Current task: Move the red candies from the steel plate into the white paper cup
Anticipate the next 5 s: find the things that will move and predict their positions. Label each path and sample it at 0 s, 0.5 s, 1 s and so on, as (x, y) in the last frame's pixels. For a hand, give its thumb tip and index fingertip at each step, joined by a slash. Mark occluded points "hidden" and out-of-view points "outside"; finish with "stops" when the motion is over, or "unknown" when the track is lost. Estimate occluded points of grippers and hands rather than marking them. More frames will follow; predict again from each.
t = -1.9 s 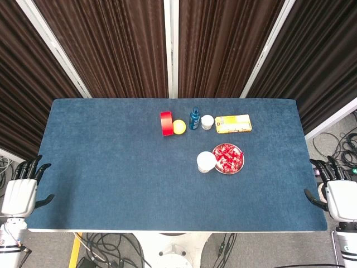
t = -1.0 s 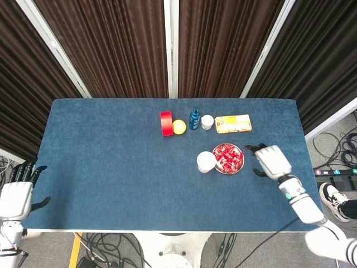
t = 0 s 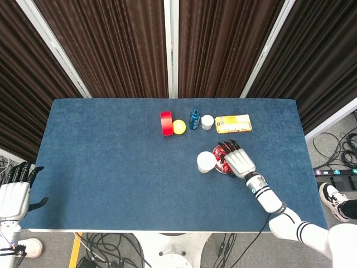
red wrapped candy: (221, 160) (221, 159) (215, 160) (207, 162) (205, 165) stops
red wrapped candy: (218, 155) (218, 155) hidden hidden (219, 155) (219, 155) (218, 156) (217, 157) (216, 156) (214, 151) (205, 161)
left robot hand: (47, 198)/(44, 167) (46, 198)/(42, 167) (45, 199)/(40, 168) (44, 200)/(39, 169) (46, 200)/(41, 169) (47, 200)/(42, 170) (46, 201)/(42, 170) (45, 201)/(40, 170) (43, 202)/(37, 171) stops
right robot hand: (222, 162)/(220, 155) (221, 160)/(220, 152) (215, 161)/(212, 153) (212, 161)/(206, 148) (225, 156)/(216, 137) (231, 160)/(225, 147) (223, 161)/(216, 150) (219, 161)/(214, 152) (218, 159)/(214, 152) (215, 155)/(211, 149) (209, 160)/(204, 155)

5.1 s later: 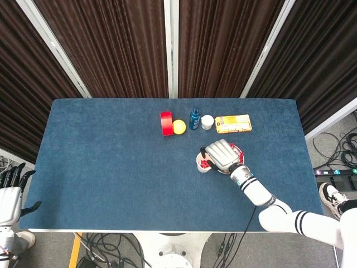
red wrapped candy: hidden (233, 167) (232, 167) (230, 166) (227, 164) (223, 159) (212, 158) (207, 160) (205, 162) stops
red wrapped candy: hidden (230, 156) (230, 157) (228, 157) (224, 157) (223, 156) hidden hidden hidden (226, 154) (224, 155)
right robot hand: (208, 161)/(203, 156) (228, 162)/(222, 150) (238, 166)/(232, 154) (235, 166)/(229, 156) (229, 166)/(225, 157) (226, 162)/(223, 156) (214, 160)/(212, 155) (209, 161)/(207, 156) (210, 161)/(207, 155) (222, 159)/(216, 146) (225, 160)/(218, 147)

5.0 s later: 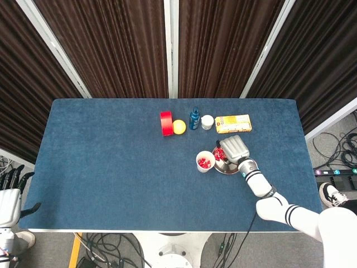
red wrapped candy: (219, 155) (218, 155) (219, 155) (210, 155) (204, 162) stops
red wrapped candy: (224, 155) hidden hidden hidden hidden (226, 159) (226, 159) (221, 159) (211, 159) (204, 160) (205, 161)
right robot hand: (225, 160)/(218, 147) (221, 160)/(215, 149) (221, 157)/(218, 150) (213, 157)/(209, 150) (214, 158)/(207, 146) (227, 158)/(221, 144) (231, 163)/(225, 153) (224, 162)/(219, 154) (214, 161)/(209, 154) (210, 160)/(203, 150) (225, 153)/(219, 138)

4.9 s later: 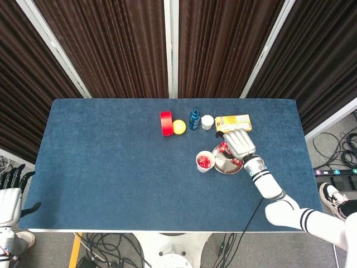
red wrapped candy: (223, 148) (223, 148) (223, 150) (224, 152) (221, 153) (219, 156) (220, 156) (214, 149) (205, 159) stops
right robot hand: (224, 152)/(216, 137) (233, 155)/(227, 142) (228, 157)/(222, 145) (230, 157)/(224, 146) (228, 159)/(221, 149) (223, 160)/(217, 151) (223, 159)/(219, 152) (216, 152)/(213, 146) (211, 160)/(205, 152) (229, 157)/(222, 144) (243, 165)/(238, 154)

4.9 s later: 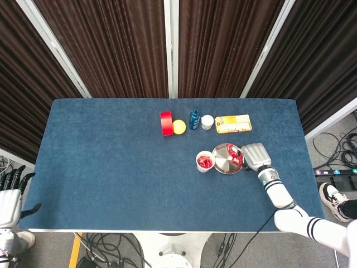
red wrapped candy: (237, 161) (236, 160) (235, 161) (221, 153) (207, 159) (204, 161) stops
red wrapped candy: (235, 154) (233, 153) (230, 152) hidden hidden (233, 154) (233, 155) (231, 155) (221, 153) (204, 159) (200, 161)
red wrapped candy: (230, 147) (230, 147) (229, 148) (226, 150) hidden (225, 150) (225, 150) (224, 151) (223, 151) hidden (223, 151)
right robot hand: (244, 165)/(239, 154) (240, 165)/(235, 152) (238, 165)/(234, 157) (221, 156)/(219, 150) (209, 161)/(202, 149) (230, 158)/(224, 146) (237, 159)/(233, 149) (235, 158)/(231, 150) (225, 155)/(222, 149) (209, 160)/(205, 154) (216, 158)/(209, 145)

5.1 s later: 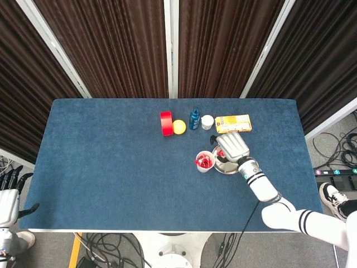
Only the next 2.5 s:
red wrapped candy: (223, 151) (223, 151) (222, 152) (219, 149) (211, 151) (206, 156)
right robot hand: (218, 157)/(211, 143) (234, 157)/(229, 145) (228, 156)/(223, 147) (223, 152)/(219, 146) (213, 154)/(209, 148) (208, 159)/(203, 152)

